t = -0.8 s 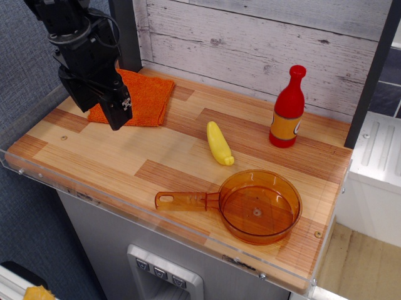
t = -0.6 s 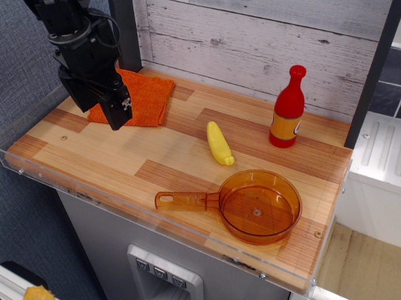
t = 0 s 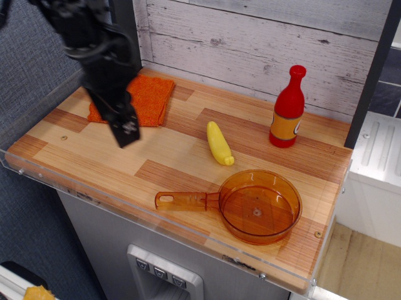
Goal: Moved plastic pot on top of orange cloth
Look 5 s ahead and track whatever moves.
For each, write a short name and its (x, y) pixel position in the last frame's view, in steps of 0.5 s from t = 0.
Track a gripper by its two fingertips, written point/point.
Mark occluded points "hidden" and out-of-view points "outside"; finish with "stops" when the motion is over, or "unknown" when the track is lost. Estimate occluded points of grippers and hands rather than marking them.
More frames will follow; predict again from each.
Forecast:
transparent orange plastic pot: (248, 206) (248, 206) (248, 206) (248, 206) (248, 205) (247, 203) (243, 196) (234, 190) (190, 165) (150, 129) (128, 110)
black robot gripper: (108, 122)/(125, 146) (159, 141)/(163, 171) (186, 170)/(185, 203) (198, 184)/(194, 217) (199, 187)/(195, 219) (198, 192)/(196, 220) (192, 200)/(193, 217) (180, 189)/(180, 206) (135, 172)/(140, 188) (102, 149)/(113, 162) (88, 135)/(105, 144)

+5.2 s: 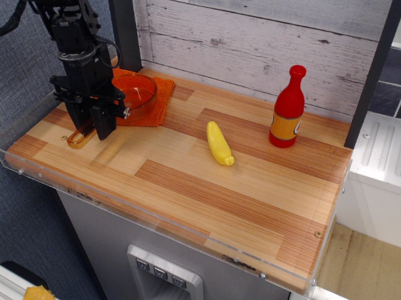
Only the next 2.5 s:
transparent orange plastic pot: (121, 104) (114, 96) stops
black robot gripper: (83, 130)/(103, 139) (77, 122)/(98, 129) (79, 120)/(101, 126) (78, 122)/(116, 130) (78, 116)/(115, 122) (75, 101)/(109, 111)

